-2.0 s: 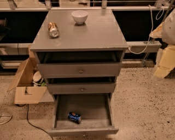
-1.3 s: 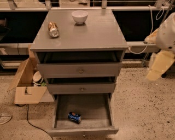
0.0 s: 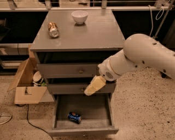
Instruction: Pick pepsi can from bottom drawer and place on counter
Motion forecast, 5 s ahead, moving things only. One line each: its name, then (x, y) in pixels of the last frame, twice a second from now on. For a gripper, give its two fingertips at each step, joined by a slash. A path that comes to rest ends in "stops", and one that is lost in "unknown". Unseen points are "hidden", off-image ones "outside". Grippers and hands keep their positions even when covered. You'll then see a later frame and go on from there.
robot gripper: (86, 94)/(98, 66) (85, 95)/(96, 68) (80, 101)/(91, 75) (74, 109)/(85, 85) (67, 116)/(78, 94) (68, 120)/(78, 99) (72, 121)/(81, 100) (77, 120)/(84, 100) (79, 118)/(85, 100) (77, 119)/(83, 100) (74, 121)/(78, 103)

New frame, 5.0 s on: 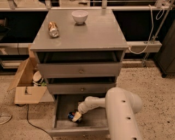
blue pepsi can: (74, 118) (74, 117) (74, 116) (74, 116) (76, 114) (79, 111) (81, 108) (83, 105) (83, 100) (82, 96) (86, 84)
robot gripper: (74, 121)/(78, 103) (72, 121)/(76, 106) (72, 119)/(74, 111) (72, 119)/(73, 111) (74, 117)/(75, 110) (77, 115)/(78, 107) (80, 113)/(81, 104) (82, 111)/(81, 100) (82, 107)/(81, 94) (82, 103)/(80, 89) (85, 91)/(84, 76)

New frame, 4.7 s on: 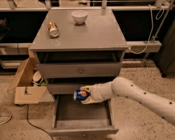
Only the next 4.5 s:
blue pepsi can: (83, 95) (88, 78) (92, 64) (95, 52) (97, 42) (98, 32) (99, 27) (99, 27) (98, 30) (98, 32)
robot gripper: (82, 103)/(80, 88) (87, 85)/(86, 70) (91, 71)/(90, 57) (94, 60)/(93, 46) (95, 48)/(95, 34) (96, 38)/(97, 25) (96, 32)/(98, 20) (96, 32)/(99, 20) (95, 35)/(100, 21) (94, 37)/(100, 22)

